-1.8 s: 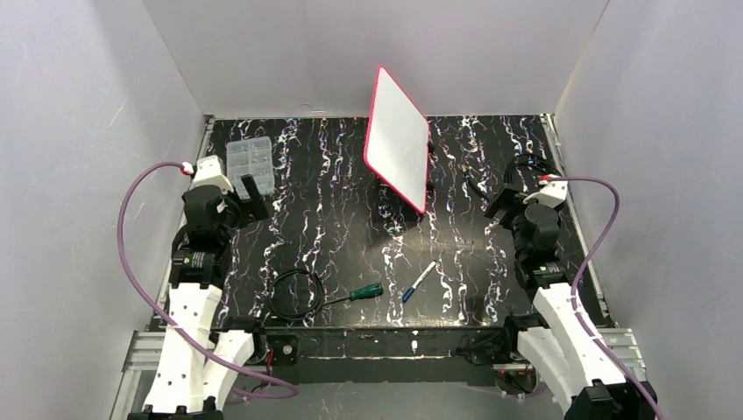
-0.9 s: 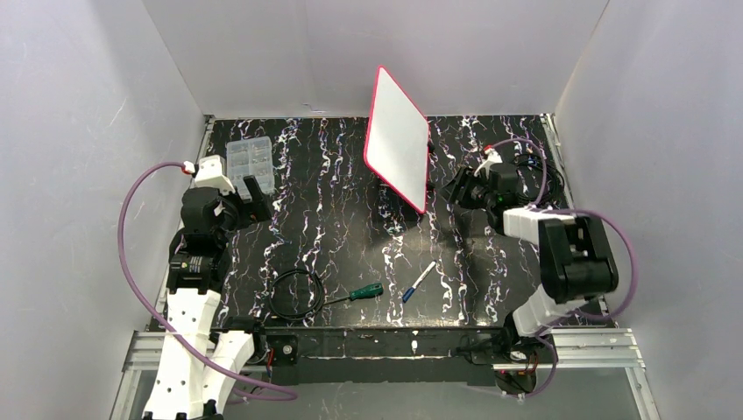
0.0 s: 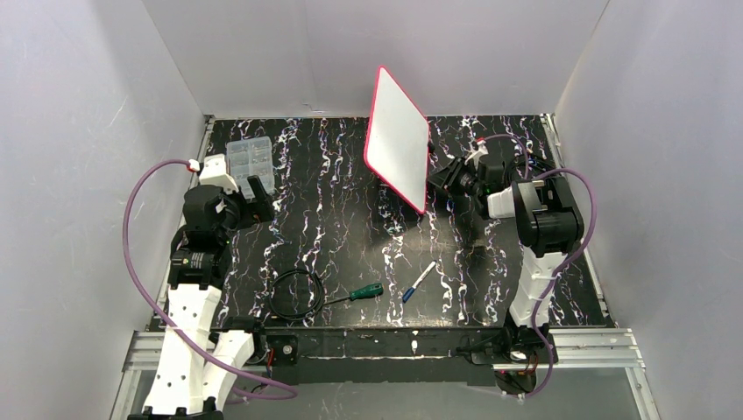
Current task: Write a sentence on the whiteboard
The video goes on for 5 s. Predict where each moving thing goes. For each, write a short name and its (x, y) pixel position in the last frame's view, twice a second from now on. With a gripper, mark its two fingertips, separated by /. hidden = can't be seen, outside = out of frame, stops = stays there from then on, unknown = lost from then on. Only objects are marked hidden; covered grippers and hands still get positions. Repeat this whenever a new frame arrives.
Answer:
red-framed whiteboard: (398, 140) (414, 143) (421, 144) (425, 145) (423, 147) (393, 161) (354, 179) (344, 183) stops
robot's left gripper: (232, 203)/(270, 195) (232, 203)/(270, 195) (232, 203)/(270, 196) (232, 203)/(270, 196) (232, 203)/(270, 196) (232, 203)/(270, 196) (232, 203)/(270, 196) (238, 200)/(276, 198) (295, 201)/(325, 215) (366, 257)/(392, 277) (393, 280)/(417, 302)
robot's right gripper: (428, 178)/(432, 179) (425, 189)/(428, 190) (416, 205)/(425, 206) (412, 202)/(423, 200) (411, 202)/(411, 202) (389, 219)/(389, 219) (358, 240)/(358, 239) (350, 247)/(362, 235) (395, 226)/(423, 215) (453, 205)/(484, 208) (491, 198)/(521, 211)

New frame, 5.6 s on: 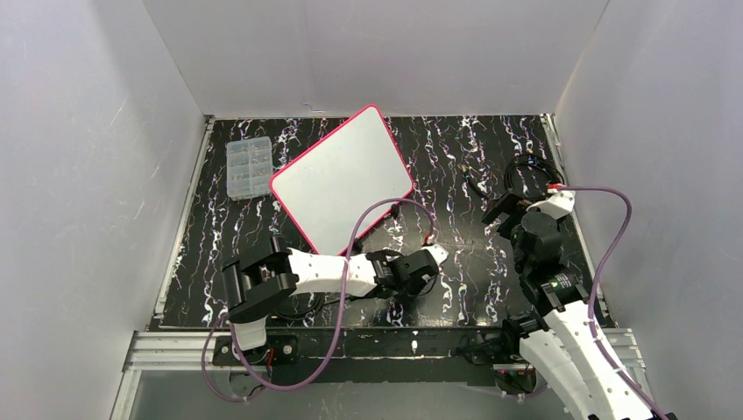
white marker pen: hidden hidden (417, 267) (417, 274) (417, 275) (417, 275) (418, 273) (408, 253) (407, 250) (410, 248) (417, 232)
blue marker cap: hidden hidden (397, 280) (395, 285) (394, 285) (394, 285) (394, 284) (384, 257) (383, 255) (382, 260) (376, 262)
robot's left gripper: (409, 292)/(411, 295) (389, 287)/(391, 289) (396, 281)/(397, 284) (393, 287)/(395, 289) (394, 286)/(395, 289) (393, 286)/(394, 289) (395, 284)/(396, 287) (377, 247)/(398, 269) (380, 251)/(388, 262) (381, 260)/(382, 262) (358, 262)/(358, 266)
robot's right gripper: (492, 200)/(522, 213) (449, 210)/(476, 211) (417, 244)/(428, 242) (415, 263)/(421, 260) (411, 274)/(414, 272) (410, 276)/(413, 274) (411, 275)/(412, 275) (403, 250)/(404, 250) (402, 246)/(402, 245) (403, 251)/(403, 251) (412, 238)/(412, 237)

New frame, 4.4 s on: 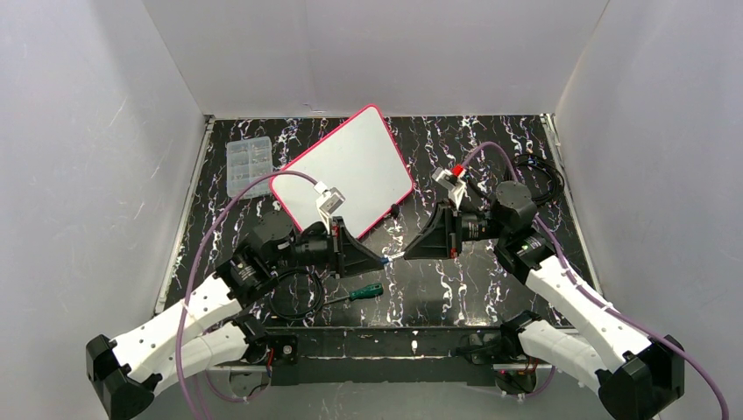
white marker pen: (409, 252) (415, 235) (422, 218) (435, 214) (443, 213) (452, 212) (430, 206) (385, 202) (358, 199) (331, 195) (319, 191)
blue marker cap: (383, 260) (378, 262) (372, 263) (381, 273) (386, 277) (391, 280) stops
robot's left gripper: (382, 260)/(383, 262) (362, 261)/(362, 264) (367, 260)/(369, 262) (392, 271)/(396, 273) (388, 274)/(400, 284) (373, 234)/(396, 251) (285, 183)/(314, 188) (262, 190)/(285, 188) (274, 193)/(286, 192) (277, 193)/(285, 191) (280, 192)/(283, 192)
robot's right gripper: (404, 252)/(404, 251) (409, 242)/(409, 242) (425, 218)/(426, 218) (451, 213)/(452, 213) (455, 214)/(456, 214) (453, 214)/(454, 214) (433, 208)/(434, 207) (380, 201)/(381, 201) (330, 199)/(331, 198) (323, 194)/(323, 193) (319, 190)/(320, 189)

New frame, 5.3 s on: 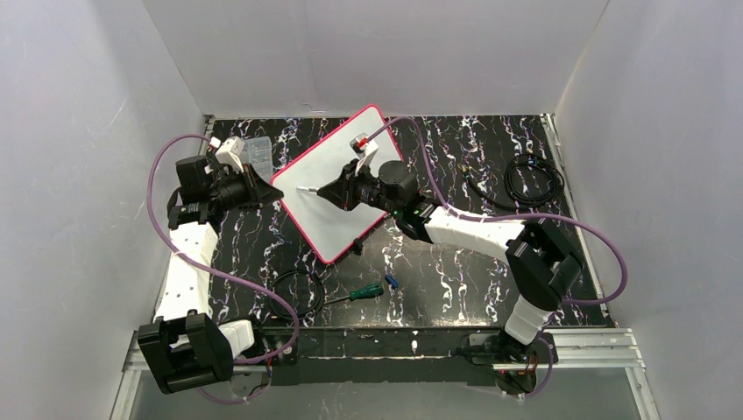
white marker pen: (318, 191) (315, 189) (314, 195) (319, 207) (325, 210) (327, 209) (327, 205) stops
robot's right gripper: (319, 189)/(320, 189) (317, 188)/(318, 187) (314, 191)/(315, 190) (318, 209)/(319, 209) (326, 206)/(327, 206) (327, 204)/(327, 204) (330, 201)/(331, 201) (329, 199)/(330, 198) (326, 198)/(327, 198) (329, 204)/(329, 203) (331, 198)/(332, 198)

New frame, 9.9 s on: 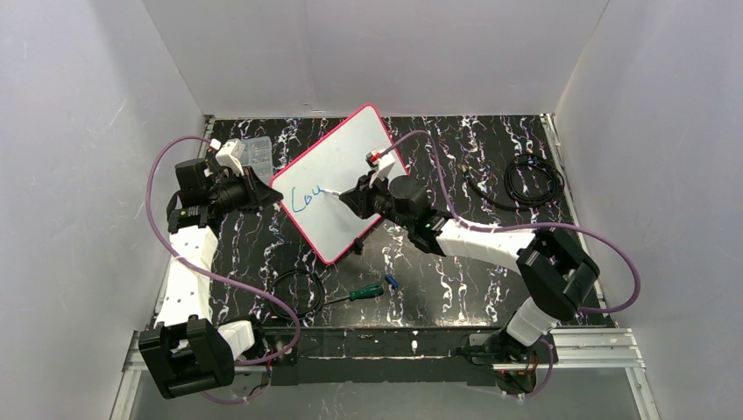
white marker pen: (342, 196) (340, 192) (338, 189) (339, 188) (345, 195) (344, 193) (342, 191) (342, 187) (345, 183) stops
robot's right gripper: (342, 193)/(343, 193) (341, 187)/(342, 186) (337, 187)/(338, 186) (339, 185)/(340, 184) (345, 192)/(346, 192) (344, 190)/(345, 189) (341, 187)/(342, 187) (343, 183)/(344, 183) (342, 183)/(343, 183) (345, 173)/(346, 172) (346, 180)/(347, 179)

